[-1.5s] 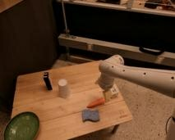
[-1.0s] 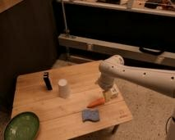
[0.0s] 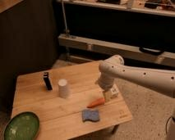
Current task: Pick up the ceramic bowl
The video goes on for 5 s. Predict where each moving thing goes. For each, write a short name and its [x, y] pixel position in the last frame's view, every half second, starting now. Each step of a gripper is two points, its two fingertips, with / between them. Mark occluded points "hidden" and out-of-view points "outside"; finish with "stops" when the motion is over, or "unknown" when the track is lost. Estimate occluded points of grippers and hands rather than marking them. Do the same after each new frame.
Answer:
robot's right gripper: [105, 100]/[95, 84] [105, 100]/[95, 84] [105, 99]/[94, 83] [104, 96]/[89, 83] [103, 96]/[87, 84] [98, 100]/[82, 95] [98, 100]/[81, 96] [86, 100]/[72, 102] [85, 100]/[72, 102] [86, 100]/[72, 102] [91, 92]/[77, 96]

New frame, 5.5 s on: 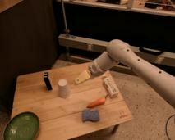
robot's right gripper: [89, 79]/[76, 85] [70, 85]/[55, 94] [50, 91]/[34, 99] [49, 98]/[34, 106] [46, 103]/[30, 111] [45, 105]/[30, 111] [45, 105]/[30, 111] [45, 105]/[30, 111] [47, 104]/[32, 110] [51, 104]/[37, 111] [48, 100]/[34, 107]

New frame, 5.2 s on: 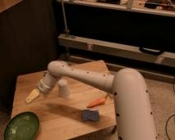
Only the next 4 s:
robot's right gripper: [44, 99]/[28, 105] [38, 99]/[20, 107] [45, 104]/[29, 112] [39, 108]/[28, 115] [38, 110]/[26, 116] [39, 113]/[27, 119] [39, 114]/[28, 120] [37, 117]/[25, 123] [32, 120]/[29, 121]

